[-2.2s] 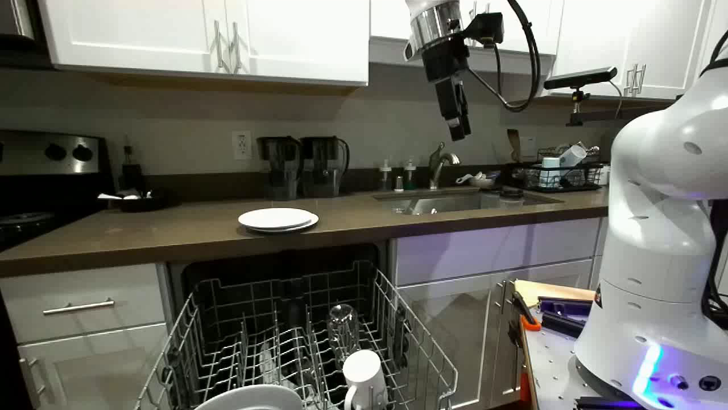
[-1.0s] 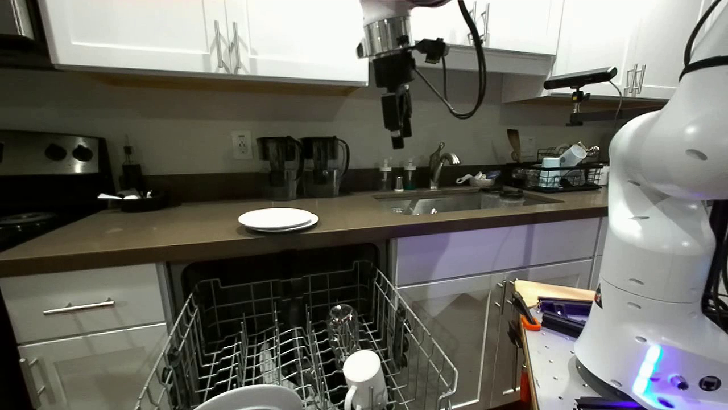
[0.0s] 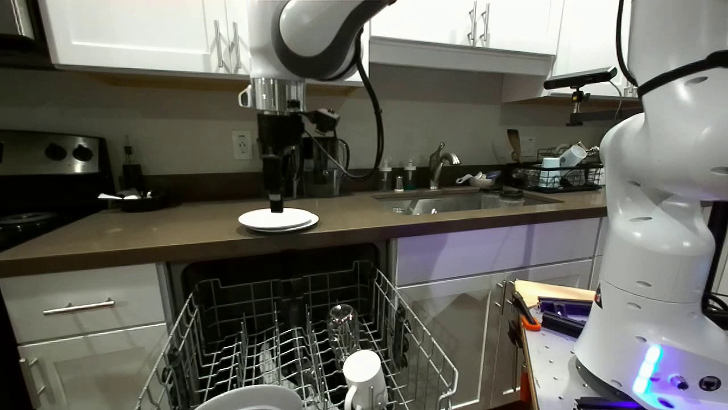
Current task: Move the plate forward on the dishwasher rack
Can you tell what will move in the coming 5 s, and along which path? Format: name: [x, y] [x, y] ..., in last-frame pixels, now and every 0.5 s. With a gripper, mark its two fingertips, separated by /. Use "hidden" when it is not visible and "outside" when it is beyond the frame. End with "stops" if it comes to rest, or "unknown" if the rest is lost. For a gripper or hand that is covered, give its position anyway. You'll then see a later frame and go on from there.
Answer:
small white plate: [242, 409] [242, 409] [242, 409] [242, 409] [242, 409] [242, 409] [242, 409] [241, 409] [240, 409] [245, 399] [252, 380]
gripper: [288, 198]/[277, 213] [264, 231]/[255, 252] [257, 249]/[248, 271] [231, 312]/[221, 343] [223, 356]/[209, 390] [217, 339]/[202, 370] [200, 346]/[182, 383] [242, 379]/outside [248, 393]/outside [241, 401]/[237, 409] [246, 387]/[244, 393]

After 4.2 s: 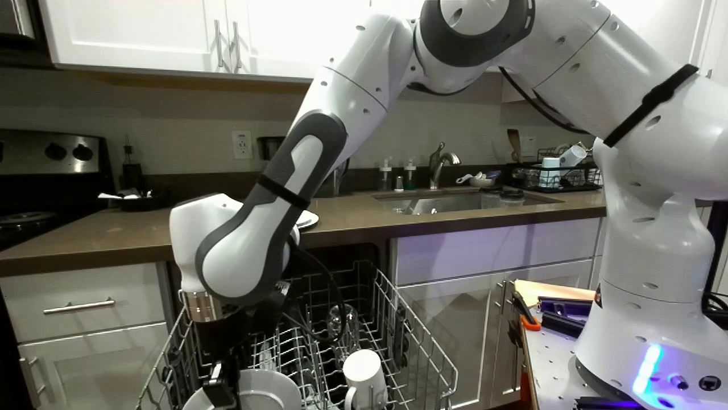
small white plate: [240, 409] [248, 391] [255, 372] [269, 336] [284, 303] [270, 295] [256, 302] [250, 311] [247, 317] [247, 321] [250, 324]
gripper: [244, 396]/outside [241, 399]/[238, 406] [251, 371]/[249, 377] [269, 325]/[267, 330] [287, 293]/[288, 298] [273, 284]/[274, 288] [259, 294]/[259, 298] [251, 303]/[251, 307] [248, 310]/[248, 314] stops

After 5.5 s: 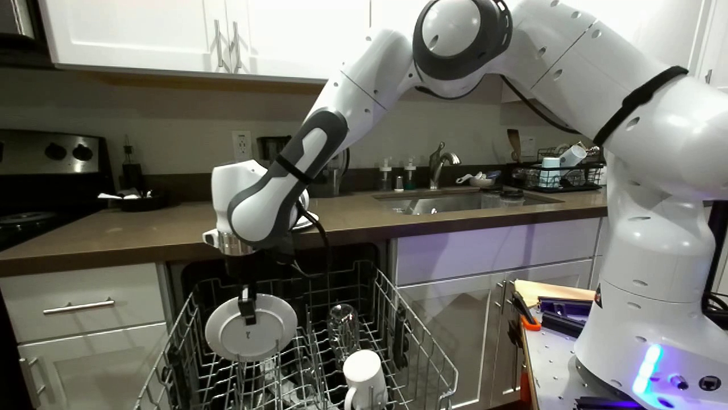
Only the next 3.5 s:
gripper: [252, 319]/[251, 323] [263, 325]/[262, 329] [265, 324]/[265, 332] [267, 316]/[265, 335] [262, 301]/[257, 324] [251, 291]/[242, 316] [255, 284]/[245, 313] [268, 280]/[258, 310]

